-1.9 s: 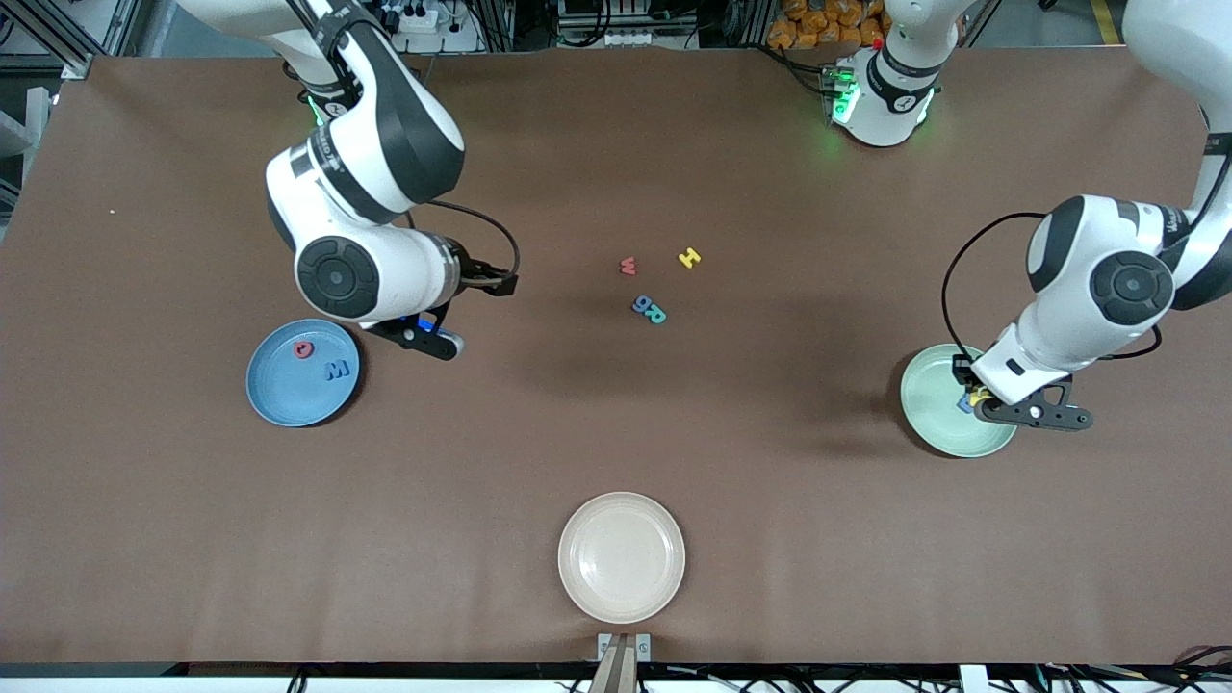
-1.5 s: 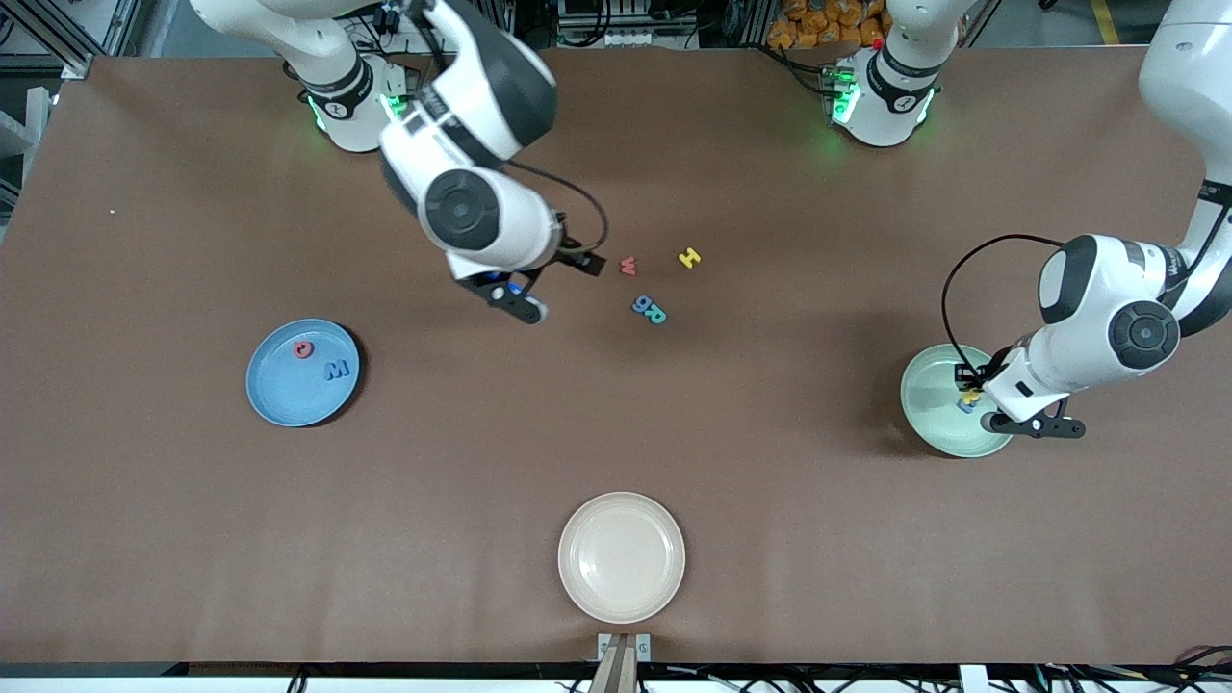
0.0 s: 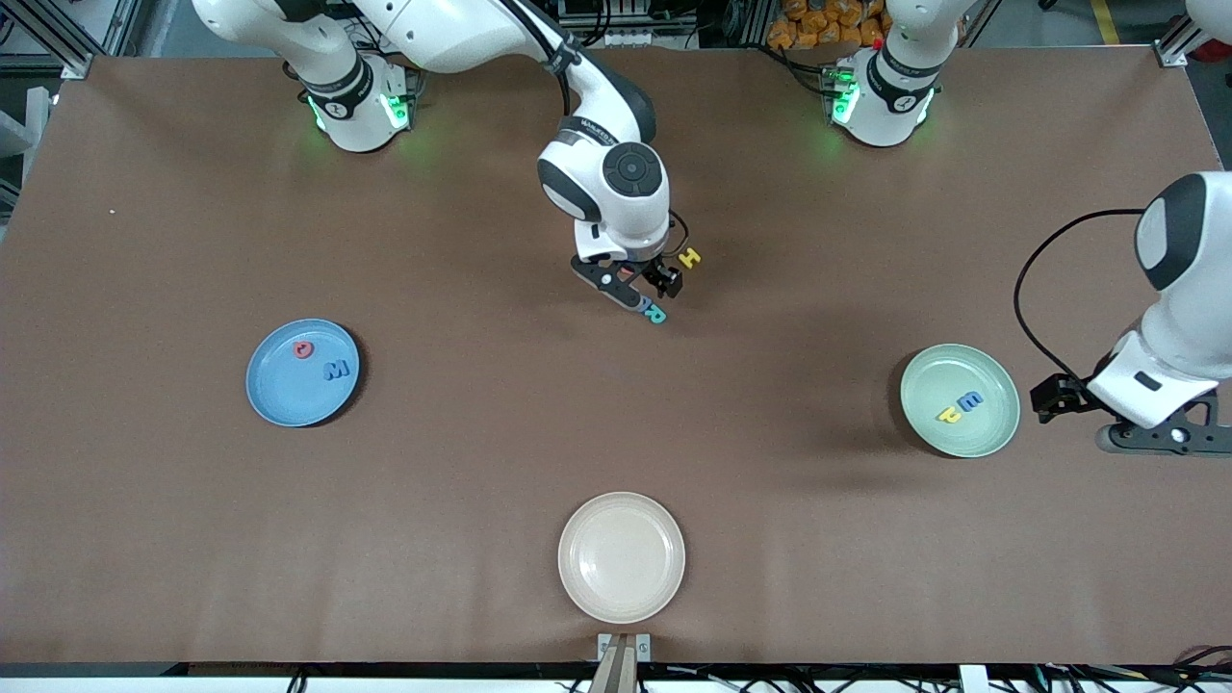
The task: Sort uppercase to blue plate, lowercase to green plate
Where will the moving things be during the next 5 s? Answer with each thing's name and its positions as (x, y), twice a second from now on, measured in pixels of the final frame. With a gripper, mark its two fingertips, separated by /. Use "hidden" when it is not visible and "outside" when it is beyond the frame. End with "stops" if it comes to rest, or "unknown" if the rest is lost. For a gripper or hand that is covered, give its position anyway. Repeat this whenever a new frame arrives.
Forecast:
robot's left gripper: (1045, 418)/(1121, 421) (1067, 416)/(1150, 418) (1057, 415)/(1141, 418) (1021, 409)/(1101, 414) (1006, 409)/(1084, 411) (987, 403)/(1062, 404) (972, 401)/(1045, 402) (972, 401)/(1044, 400) (956, 398)/(1029, 399) (889, 379)/(957, 387) (790, 339)/(852, 365)
robot's right gripper: (621, 267)/(660, 292) (621, 301)/(662, 320) (629, 318)/(674, 319) (629, 334)/(668, 324) (633, 329)/(670, 319) (639, 321)/(671, 313) (645, 320)/(665, 315) (645, 324)/(659, 320) (621, 340)/(636, 337) (563, 368)/(578, 363) (477, 402)/(492, 395)

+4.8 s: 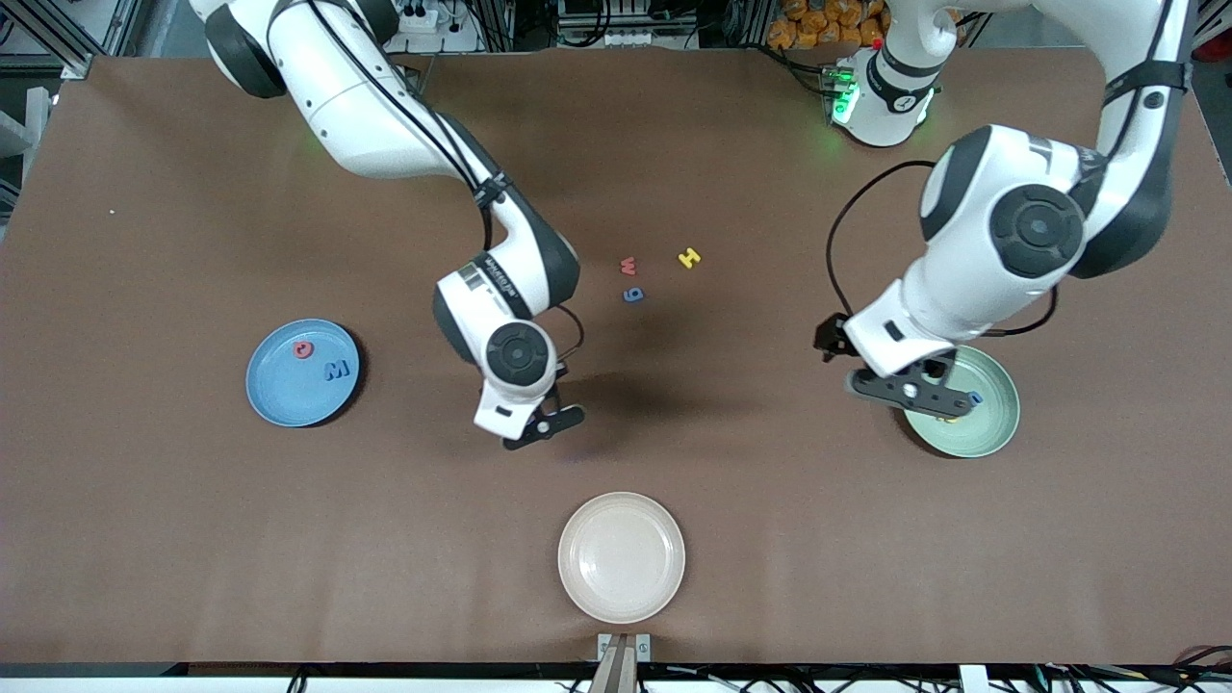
robot's left gripper: (827, 356)/(893, 373) (743, 327)/(799, 359) (698, 320)/(747, 355) (646, 297)/(688, 333) (625, 287)/(662, 323) (610, 279)/(647, 309) (612, 291)/(646, 321) (616, 287)/(647, 317) (618, 284)/(649, 315) stops
robot's right gripper: (515, 390)/(530, 384) (432, 419)/(448, 412) (322, 441)/(339, 432) (290, 415)/(305, 406) (278, 396)/(293, 388) (293, 394)/(306, 386) (293, 393)/(310, 382) (284, 396)/(317, 377) (274, 399)/(316, 374) (267, 405)/(310, 379) (267, 405)/(309, 381)

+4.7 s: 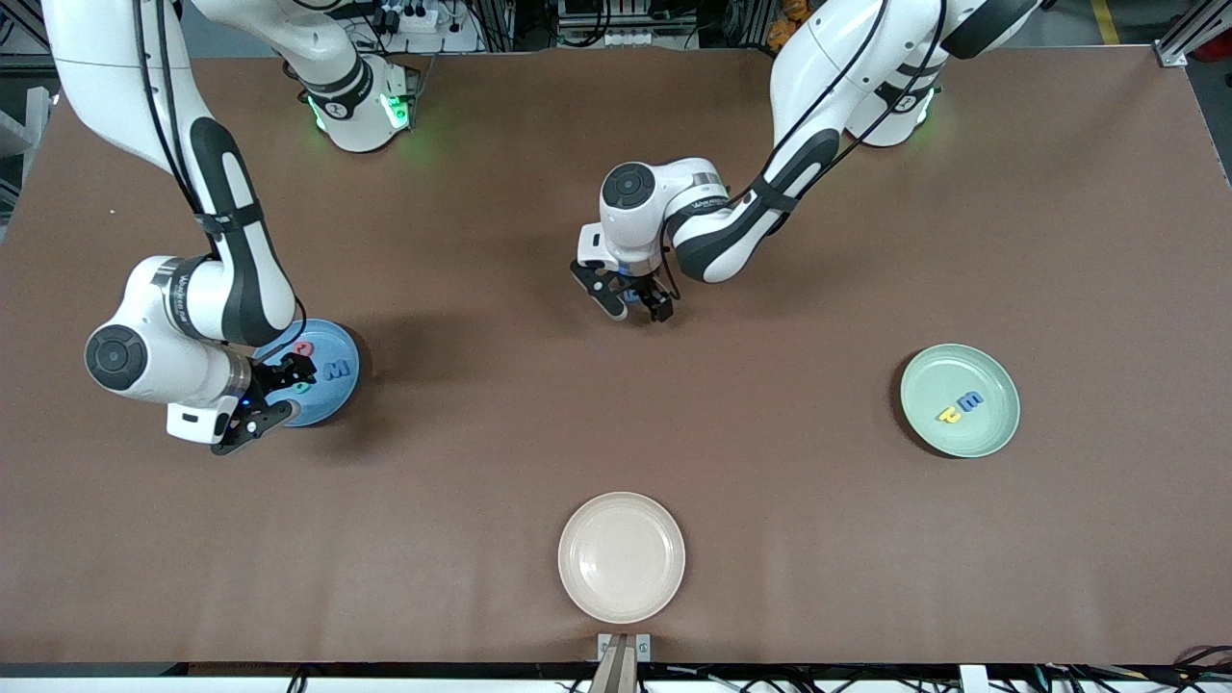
blue letter g: (631, 295) (631, 295) (631, 295) (631, 295) (631, 295) hidden hidden hidden hidden (980, 393) (978, 393)
robot's left gripper: (623, 283)/(653, 315) (626, 285)/(655, 314) (628, 286)/(653, 312) (628, 287)/(649, 310) (629, 292)/(643, 306) (631, 294)/(640, 304) (668, 330)/(680, 339) (755, 368)/(771, 373) (895, 393)/(913, 400) (980, 391)/(997, 398) (980, 388)/(996, 394)
robot's right gripper: (267, 405)/(310, 379) (268, 403)/(310, 379) (267, 401)/(310, 377) (267, 401)/(310, 377) (266, 400)/(309, 376) (270, 395)/(314, 372) (283, 380)/(328, 359) (314, 348)/(364, 331) (410, 280)/(466, 278) (534, 213)/(587, 226) (624, 202)/(669, 222)

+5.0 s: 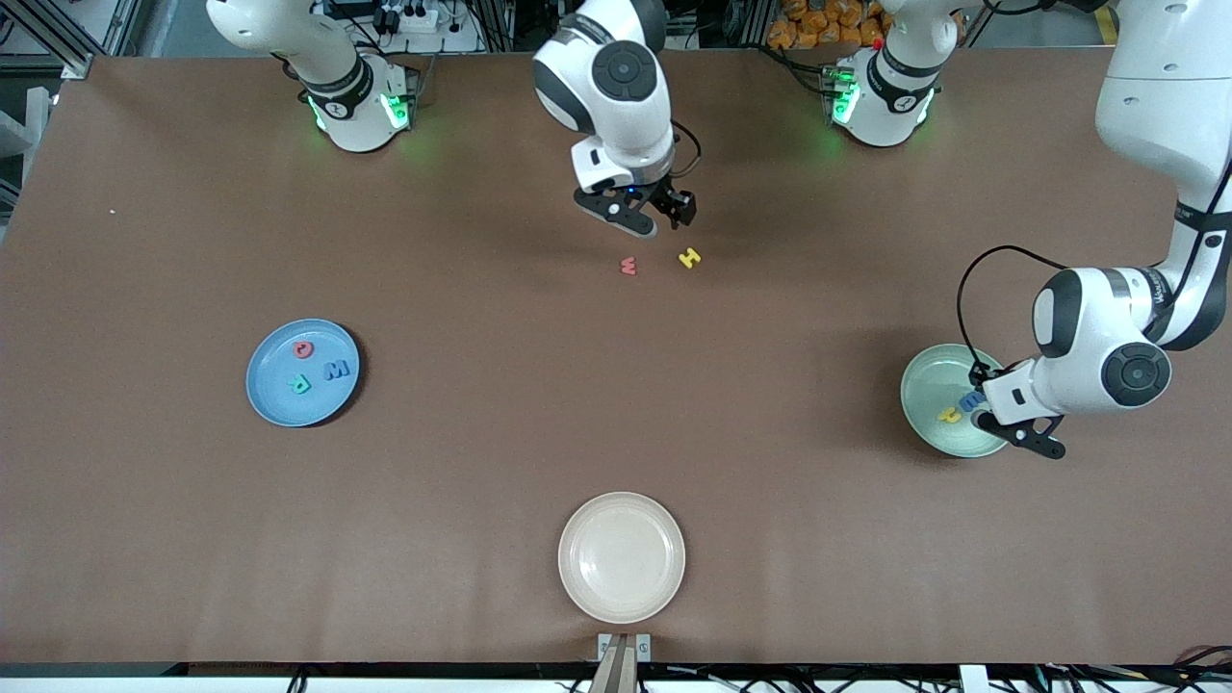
robot's left gripper: (980, 387)/(995, 394) (967, 386)/(1009, 403) (985, 395)/(1041, 417) (999, 394)/(1058, 415) (1000, 395)/(1060, 417) (1005, 395)/(1071, 420) (1005, 393)/(1075, 418) (985, 385)/(1060, 404) (926, 364)/(997, 379) (808, 323)/(876, 335) (722, 298)/(786, 311)
robot's right gripper: (629, 203)/(673, 223) (641, 249)/(677, 270) (656, 245)/(687, 267) (671, 243)/(700, 265) (674, 247)/(700, 267) (679, 252)/(695, 265) (681, 253)/(694, 263) (676, 261)/(689, 272) (646, 292)/(661, 302) (579, 344)/(597, 351) (492, 386)/(511, 388)

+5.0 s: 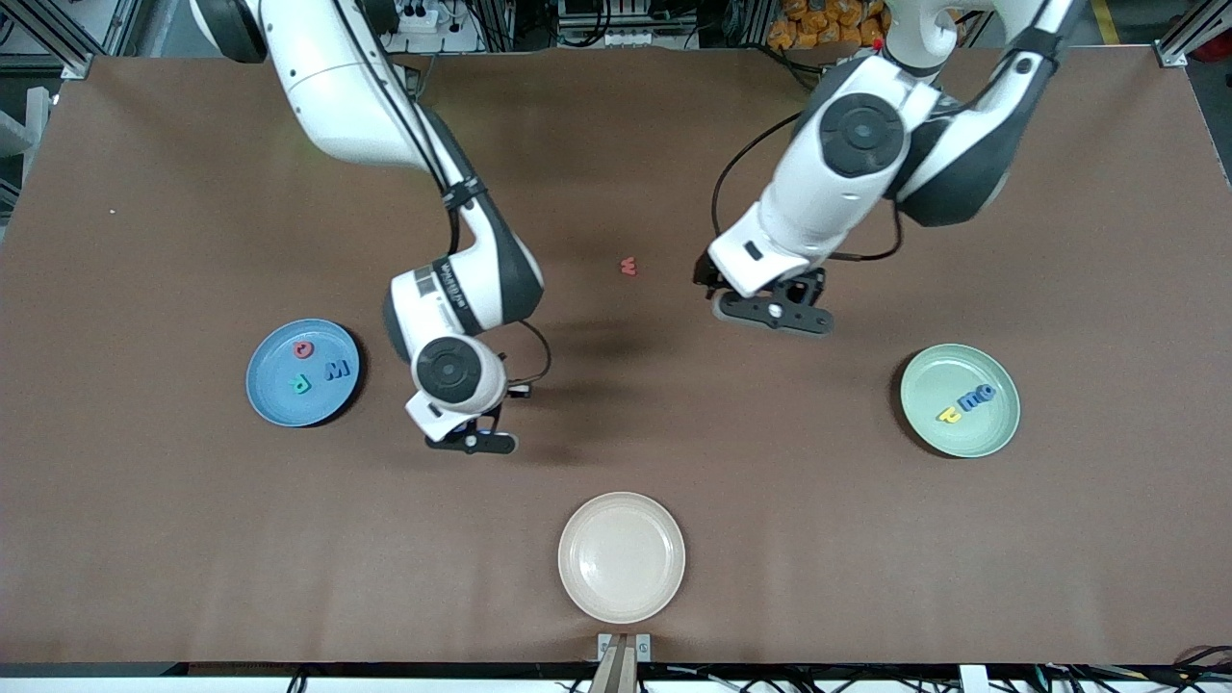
robot's left gripper: (713, 295)/(777, 307) (648, 268)/(706, 279) (612, 261)/(665, 265) (606, 261)/(656, 261) (603, 265)/(650, 261) (607, 269)/(648, 267) (607, 272)/(643, 272) (609, 270)/(644, 270) (609, 270)/(641, 270) (614, 271)/(630, 271) (617, 276)/(630, 276)
robot's right gripper: (483, 388)/(503, 390) (395, 411)/(415, 408) (318, 406)/(339, 400) (292, 385)/(311, 378) (288, 359)/(306, 352) (309, 341)/(325, 335) (313, 341)/(330, 335) (305, 345)/(334, 335) (295, 352)/(329, 340) (224, 358)/(280, 345) (167, 358)/(235, 347)

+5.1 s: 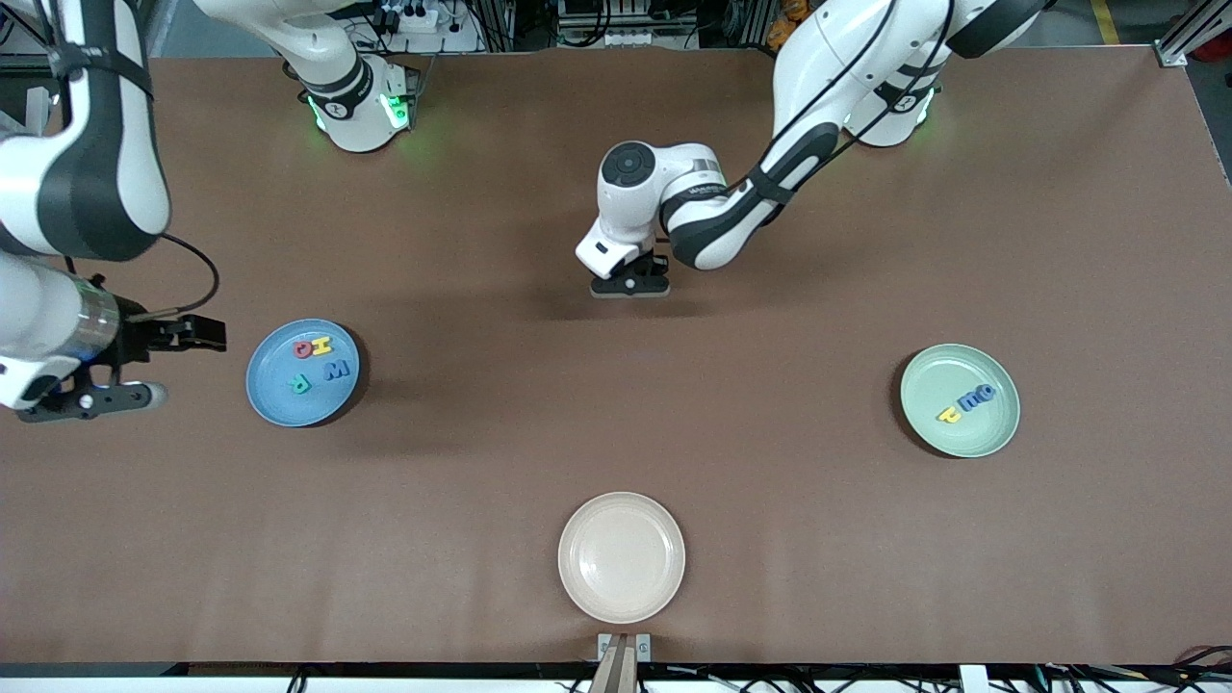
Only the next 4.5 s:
robot's left gripper: (620, 289)/(634, 288) (678, 358)/(693, 358) (765, 404)/(782, 407) (868, 418)/(885, 421) (946, 406)/(962, 411) (951, 397)/(974, 404) (969, 395)/(1031, 411) (1009, 373)/(1080, 388) (1042, 341)/(1119, 354) (1066, 323)/(1149, 337)
robot's right gripper: (149, 353)/(219, 344) (97, 321)/(176, 314) (68, 301)/(150, 295) (62, 298)/(145, 288) (79, 285)/(159, 276) stops

